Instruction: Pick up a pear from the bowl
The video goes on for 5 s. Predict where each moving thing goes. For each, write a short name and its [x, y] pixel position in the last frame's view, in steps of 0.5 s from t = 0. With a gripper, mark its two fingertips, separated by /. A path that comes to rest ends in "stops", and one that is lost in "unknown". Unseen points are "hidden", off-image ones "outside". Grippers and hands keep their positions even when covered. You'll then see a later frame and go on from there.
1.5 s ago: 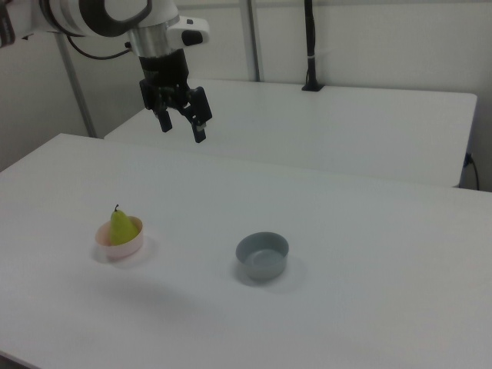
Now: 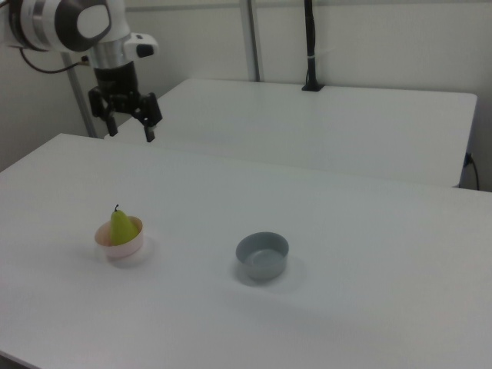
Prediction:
green pear: [122, 231] [122, 231] [122, 231] [122, 231] [122, 231] [121, 230] [119, 217] [119, 202] [128, 174] [153, 193] [178, 213]
gripper: [151, 141]/[117, 136] [114, 150]/[80, 148] [118, 182]/[83, 182] [132, 203]/[100, 205] [132, 220]/[100, 224] [133, 231]/[104, 236] [135, 231]/[110, 236] [129, 205]/[104, 210] [145, 177]/[118, 180] [201, 190]/[173, 190] [209, 221]/[183, 221]

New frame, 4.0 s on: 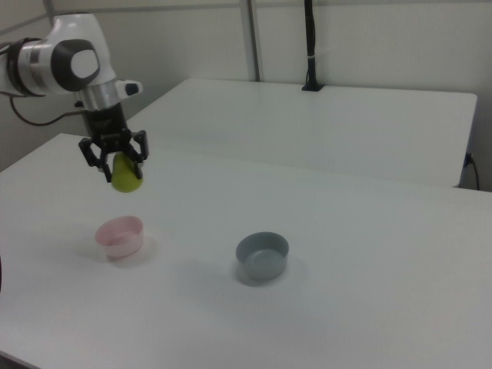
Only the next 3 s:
green pear: [126, 172] [151, 192] [176, 211] [197, 228] [198, 233] stops
gripper: [141, 177]/[114, 181] [200, 189]/[172, 189] [209, 219]/[184, 219] [210, 236]/[185, 236] [212, 239]/[185, 240] [218, 192]/[183, 192] [202, 167]/[169, 163]

